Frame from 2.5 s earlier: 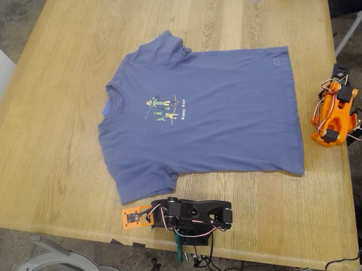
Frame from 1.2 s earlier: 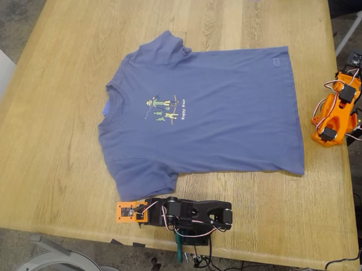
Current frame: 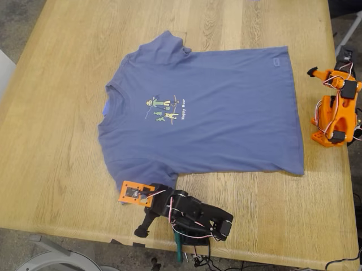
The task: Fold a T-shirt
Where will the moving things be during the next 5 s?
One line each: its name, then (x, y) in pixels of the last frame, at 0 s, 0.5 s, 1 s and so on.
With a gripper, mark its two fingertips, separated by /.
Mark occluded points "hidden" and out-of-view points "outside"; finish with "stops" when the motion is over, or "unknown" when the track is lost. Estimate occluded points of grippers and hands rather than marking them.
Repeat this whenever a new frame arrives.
left gripper: (139, 233)/(137, 200) (142, 223)/(153, 189) (135, 205)/(154, 173) (123, 168)/(146, 142) (118, 164)/(137, 141) (112, 158)/(131, 137) (104, 154)/(122, 135) (99, 154)/(115, 138) (100, 155)/(113, 141) (109, 148)/(119, 134) (115, 142)/(123, 132)
right gripper: (310, 72)/(334, 75) (306, 79)/(327, 72) (295, 87)/(304, 70) (255, 117)/(251, 97) (217, 121)/(215, 102) (205, 125)/(203, 107) (199, 129)/(198, 110) (201, 126)/(201, 109) (203, 129)/(203, 111) (208, 127)/(210, 111) (209, 127)/(211, 112)

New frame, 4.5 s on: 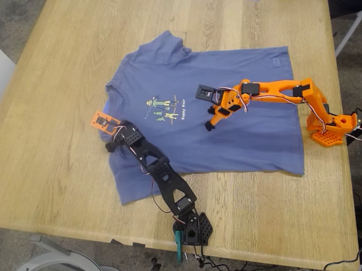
blue T-shirt: (197, 115) (197, 114) (198, 114) (199, 114) (199, 114) (199, 114) (199, 114) (200, 115) (201, 116) (204, 114) (206, 108)
left gripper: (109, 148)/(119, 134) (115, 142)/(123, 132) (122, 137)/(127, 130) (127, 133)/(130, 129) (127, 133)/(130, 129) (127, 133)/(130, 129) (127, 133)/(130, 129) (129, 133)/(132, 129) (135, 130)/(137, 127) (147, 125)/(150, 121) (164, 117)/(168, 115)
right gripper: (208, 127)/(210, 111) (209, 127)/(211, 112) (209, 126)/(211, 113) (210, 126)/(213, 114) (214, 129)/(216, 116) (217, 132)/(220, 119) (219, 136)/(223, 122) (220, 140)/(221, 129) (221, 139)/(221, 132) (220, 131)/(219, 127) (216, 114)/(215, 110)

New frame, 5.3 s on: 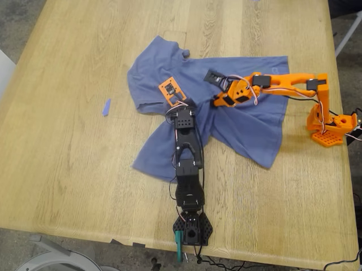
blue T-shirt: (208, 105) (218, 98) (226, 96) (231, 94) (235, 94) stops
left gripper: (175, 112)/(179, 111) (202, 99)/(206, 98) (227, 102)/(231, 101) (250, 106)/(254, 106) (268, 113)/(272, 114) (275, 120)/(279, 123) (264, 115)/(268, 118) (260, 113)/(264, 115) (259, 113)/(263, 115) (257, 115)/(260, 117) (254, 116)/(258, 118)
right gripper: (213, 104)/(213, 100) (228, 84)/(229, 80) (236, 73)/(237, 69) (243, 65)/(244, 61) (250, 64)/(251, 60) (254, 65)/(255, 61) (257, 66)/(258, 62) (259, 67)/(260, 63) (260, 67)/(261, 63) (261, 66)/(262, 62) (262, 66)/(264, 62)

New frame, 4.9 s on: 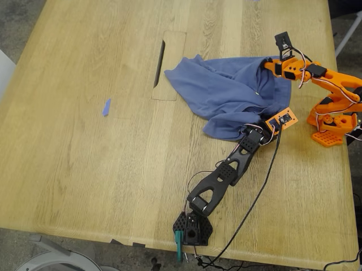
blue T-shirt: (236, 94) (236, 93) (235, 93) (232, 88) (229, 84) (229, 83) (233, 84) (238, 80) (247, 80) (262, 86) (278, 92)
left gripper: (255, 116)/(258, 118) (251, 114)/(254, 117) (244, 111)/(248, 113) (234, 98)/(239, 100) (225, 85)/(229, 87) (223, 74)/(229, 77) (225, 68)/(232, 72) (221, 67)/(236, 71) (226, 72)/(246, 77) (244, 85)/(267, 91) (261, 98)/(288, 105)
right gripper: (262, 66)/(264, 62) (262, 64)/(264, 60) (262, 60)/(264, 56) (263, 53)/(265, 48) (264, 46)/(267, 40) (264, 37)/(267, 30) (267, 28)/(271, 19) (279, 18)/(282, 9) (290, 14)/(292, 4) (300, 17)/(301, 6) (310, 21)/(310, 8)

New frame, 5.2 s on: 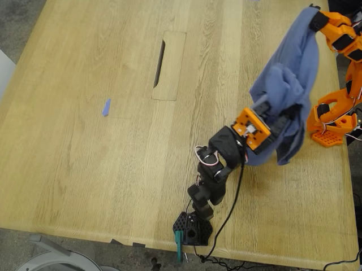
blue T-shirt: (284, 95) (296, 105) (292, 107) (271, 124) (256, 137) (247, 140) (236, 134) (226, 124) (219, 118) (212, 111) (208, 106)
left gripper: (268, 103)/(296, 110) (288, 113)/(315, 123) (289, 121)/(308, 130) (257, 128)/(270, 135) (236, 132)/(245, 137) (214, 124)/(223, 125) (193, 116)/(202, 114) (175, 109)/(184, 106) (166, 103)/(174, 100) (158, 99)/(167, 95) (154, 96)/(162, 92)
right gripper: (314, 22)/(314, 9) (322, 32)/(320, 20) (324, 41)/(322, 29) (306, 61)/(305, 52) (282, 81)/(281, 74) (254, 86)/(253, 80) (229, 81)/(230, 75) (215, 75)/(216, 69) (209, 70)/(210, 65) (205, 66)/(207, 61) (204, 60)/(206, 55)

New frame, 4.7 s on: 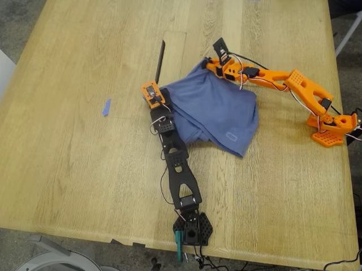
blue T-shirt: (209, 109) (207, 103) (209, 103) (214, 109) (217, 115) (220, 123) (227, 126) (232, 133) (234, 135) (235, 137) (236, 137)
left gripper: (155, 97)/(163, 93) (153, 95)/(161, 91) (157, 102)/(166, 99) (172, 110)/(180, 108) (187, 120)/(195, 119) (207, 134)/(216, 135) (225, 146)/(233, 150) (230, 157)/(238, 161) (228, 164)/(236, 169) (223, 168)/(234, 176) (221, 170)/(235, 181)
right gripper: (204, 65)/(205, 60) (204, 56)/(206, 51) (210, 54)/(212, 49) (226, 59)/(226, 55) (244, 72)/(243, 68) (259, 91)/(257, 87) (273, 103)/(270, 99) (279, 116)/(278, 110) (280, 124)/(280, 116) (281, 130)/(285, 116) (284, 132)/(290, 115)

